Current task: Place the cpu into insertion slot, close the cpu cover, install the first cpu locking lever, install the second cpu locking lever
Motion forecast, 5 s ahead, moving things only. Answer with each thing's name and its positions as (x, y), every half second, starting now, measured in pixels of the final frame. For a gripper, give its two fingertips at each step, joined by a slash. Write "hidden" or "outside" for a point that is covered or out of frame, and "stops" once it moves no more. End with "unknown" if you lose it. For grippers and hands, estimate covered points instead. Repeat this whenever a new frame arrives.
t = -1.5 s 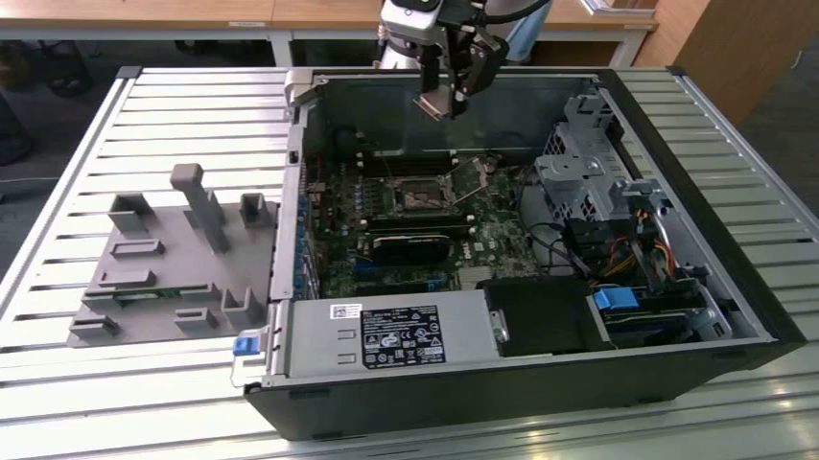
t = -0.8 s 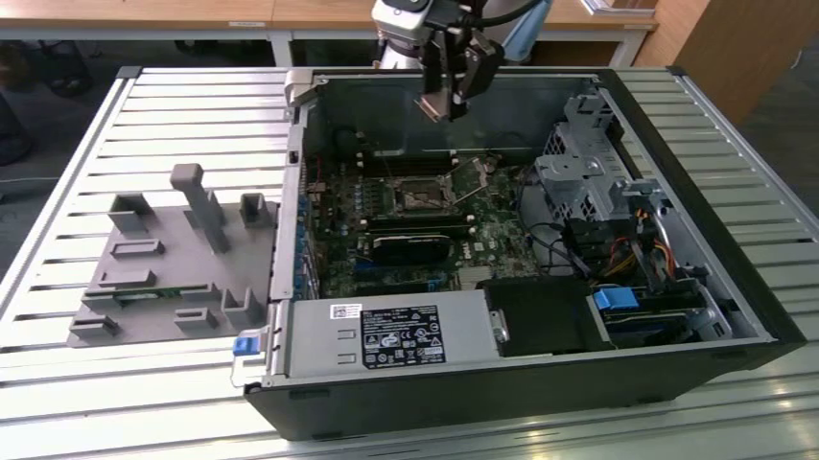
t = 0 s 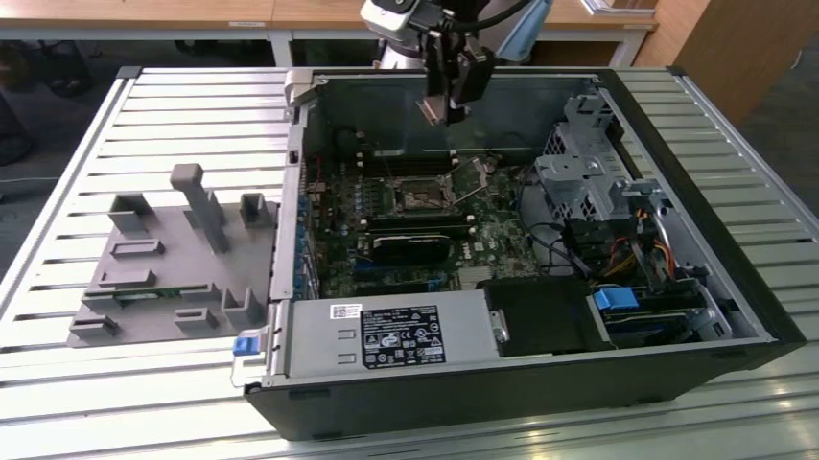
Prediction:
silver CPU chip: (442, 107) (442, 111) (443, 114) (444, 118) (444, 124) (443, 128) stops
gripper: (451, 135)/(436, 111) (450, 138)/(438, 113) (449, 141)/(439, 116) (448, 145)/(439, 120) (447, 151)/(438, 126) (446, 155)/(439, 130) stops

